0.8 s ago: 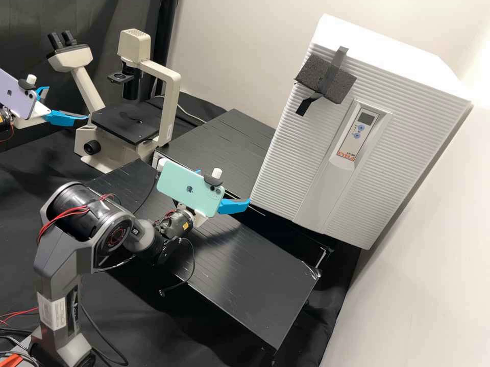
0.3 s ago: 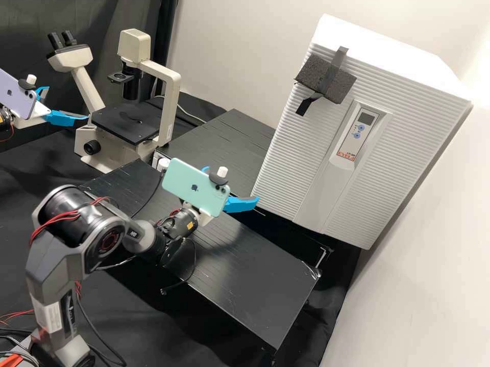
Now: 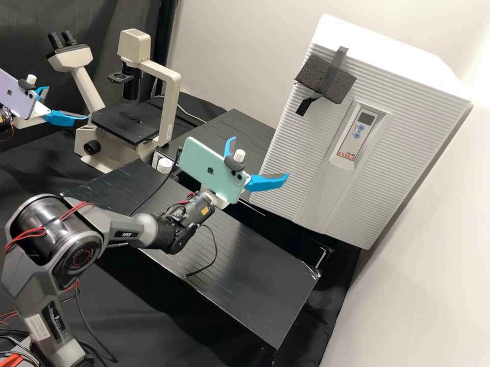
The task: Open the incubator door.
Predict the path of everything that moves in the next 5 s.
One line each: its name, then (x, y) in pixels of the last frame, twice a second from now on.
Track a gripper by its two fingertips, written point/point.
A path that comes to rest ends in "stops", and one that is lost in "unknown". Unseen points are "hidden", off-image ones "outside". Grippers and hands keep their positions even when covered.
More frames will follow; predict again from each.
robot's right gripper: (285, 178)/(232, 140) (306, 167)/(258, 125) (308, 154)/(261, 115) (301, 151)/(272, 126) (306, 154)/(277, 130) (304, 155)/(275, 131) (301, 153)/(272, 130) (301, 153)/(271, 130) (302, 154)/(272, 132) (303, 165)/(272, 140) (300, 189)/(270, 156)

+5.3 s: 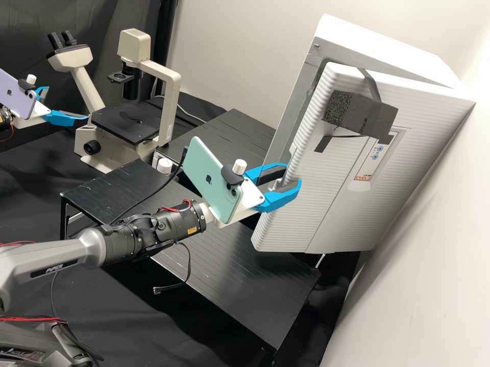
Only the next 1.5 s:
white ribbed incubator door: (357, 159) (367, 171) (380, 187) (371, 178)
robot's right gripper: (309, 217)/(266, 159) (320, 261)/(292, 187) (308, 269)/(288, 188) (282, 198)/(235, 131)

